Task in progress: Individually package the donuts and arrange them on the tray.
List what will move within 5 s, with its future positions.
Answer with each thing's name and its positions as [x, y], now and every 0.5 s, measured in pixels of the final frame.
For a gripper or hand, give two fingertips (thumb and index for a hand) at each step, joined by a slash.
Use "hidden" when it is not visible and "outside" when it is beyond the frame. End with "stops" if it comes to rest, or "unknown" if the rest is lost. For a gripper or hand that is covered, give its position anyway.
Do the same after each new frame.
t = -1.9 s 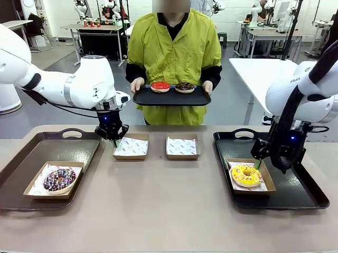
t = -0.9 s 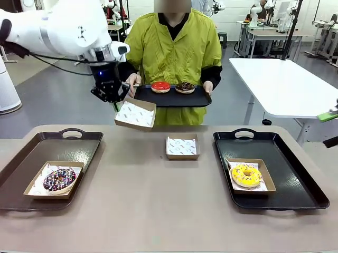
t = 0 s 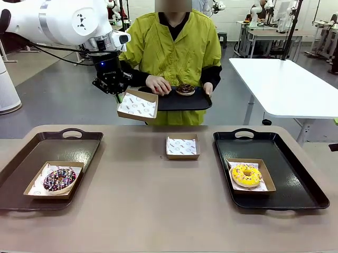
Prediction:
paper-lined cardboard box: [138, 105] [138, 106] [138, 107] [138, 108] [128, 107] [111, 106] [89, 112] [64, 124] [64, 124] [63, 128] [65, 133]
red glazed donut: [160, 89] [150, 89] [146, 96] [143, 106] [132, 109] [115, 107] [94, 115] [69, 128] [69, 129] [69, 132] [70, 136]
chocolate glazed donut: [185, 90] [186, 90] [185, 90] [183, 91] [181, 92] [179, 93] [179, 92] [182, 90] stops
hand on the left: [165, 86]/[171, 90] [157, 85]/[157, 91] [146, 86]/[144, 92] [134, 88]/[130, 92] [129, 91]/[125, 94] [130, 96]/[126, 98] [131, 96]/[128, 98] [133, 93]/[130, 96] [135, 91]/[132, 95] stops
robot's left gripper: [120, 102]/[120, 102] [120, 102]/[120, 102] [120, 102]/[120, 102] [120, 102]/[120, 102] [120, 102]/[120, 102] [104, 97]/[104, 97] [62, 109]/[62, 109] [45, 119]/[45, 119] [45, 120]/[45, 120] [45, 122]/[45, 122] [47, 129]/[47, 129]
robot's right gripper: [331, 148]/[335, 123] [332, 148]/[336, 123] [332, 148]/[336, 123] [332, 148]/[336, 123] [332, 148]/[336, 123] [308, 123]/[301, 102] [264, 113]/[248, 97] [240, 118]/[221, 109] [235, 119]/[216, 109] [237, 119]/[215, 113] [223, 129]/[200, 127]

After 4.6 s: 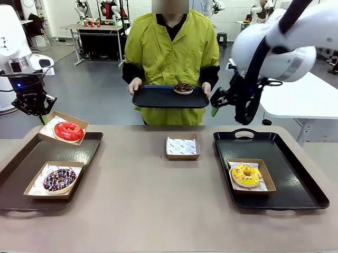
paper-lined cardboard box: [63, 129] [65, 134] [67, 139] [70, 142] [73, 141] [73, 143] [73, 144] stops
paper-lined cardboard box: [183, 146] [183, 146] [183, 146] [183, 146] [183, 146] [183, 146] [183, 147] [182, 146] [182, 134] [188, 111] [188, 109]
red glazed donut: [69, 132] [70, 137] [72, 141] [74, 144] [77, 144] [78, 145] stops
hand on the left: [135, 90]/[132, 94] [135, 90]/[132, 95] [135, 90]/[132, 95] [135, 91]/[131, 95] [134, 92]/[131, 96] [134, 91]/[131, 96] [135, 91]/[132, 96] [136, 89]/[132, 96] [144, 83]/[139, 93] [177, 84]/[181, 86] [185, 87]/[192, 88]
robot's left gripper: [45, 124]/[45, 124] [48, 130]/[48, 130] [51, 136]/[51, 136] [53, 136]/[52, 136] [58, 136]/[57, 136] [67, 134]/[49, 135] [68, 134]/[47, 134] [70, 133]/[47, 134] [62, 119]/[41, 127] [4, 102]/outside outside
robot's right gripper: [235, 120]/[213, 116] [219, 131]/[197, 130] [208, 144]/[187, 144] [210, 148]/[189, 147] [210, 150]/[189, 149] [201, 150]/[195, 150] [198, 149]/[197, 149] [198, 149]/[197, 149] [198, 133]/[197, 133] [206, 109]/[206, 109] [205, 109]/[205, 109]

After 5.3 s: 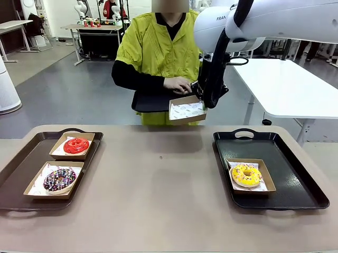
paper-lined cardboard box: [187, 110] [187, 110] [187, 110] [187, 110] [188, 111] [218, 106] [258, 112] [257, 133] [256, 137] [255, 141] [254, 144]
chocolate glazed donut: [182, 89] [178, 80] [183, 109] [184, 110] [185, 110] [213, 106] [252, 114] [253, 135] [251, 138] [249, 142] [249, 144]
small black serving tray: [171, 100] [172, 100] [173, 101] [168, 101] [162, 102] [156, 103] [158, 103] [178, 97] [202, 89] [226, 80] [248, 79]
hand on the left: [185, 89]/[192, 91] [182, 79]/[192, 80] [191, 105]/[201, 109] [161, 102]/[165, 106] [132, 99]/[130, 103] [121, 99]/[118, 103] [123, 99]/[119, 104] [144, 95]/[143, 103] [182, 89]/[182, 97] [220, 84]/[221, 91] [250, 85]/[253, 90]
hand on the right: outside outside outside outside [199, 94]/[202, 97] [193, 96]/[196, 100] [194, 97]/[197, 100] [204, 88]/[207, 91] [216, 78]/[216, 81] [229, 69]/[225, 71] [244, 67]/[241, 70]
robot's right gripper: [205, 110]/[205, 110] [204, 109]/[204, 109] [204, 109]/[204, 109] [204, 109]/[204, 109] [204, 109]/[204, 109] [242, 101]/[242, 101] [282, 112]/[282, 112] [275, 136]/[274, 135] [273, 139]/[273, 139] [273, 140]/[273, 140] [276, 145]/[263, 143]

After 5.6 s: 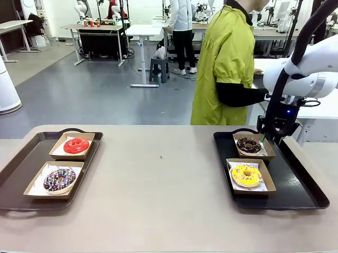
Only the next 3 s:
small black serving tray: [274, 82] [282, 90] [286, 96] stops
hand on the left: [281, 91]/[287, 95] [291, 98]/[298, 104] [295, 104]/[301, 110] [293, 105]/[298, 111] stops
hand on the right: [264, 71]/[267, 74] [267, 77]/[272, 79] [267, 84]/[273, 83] stops
robot's right gripper: [281, 143]/[259, 140] [280, 140]/[259, 134] [323, 124]/[314, 105] [327, 140]/[326, 119] stops

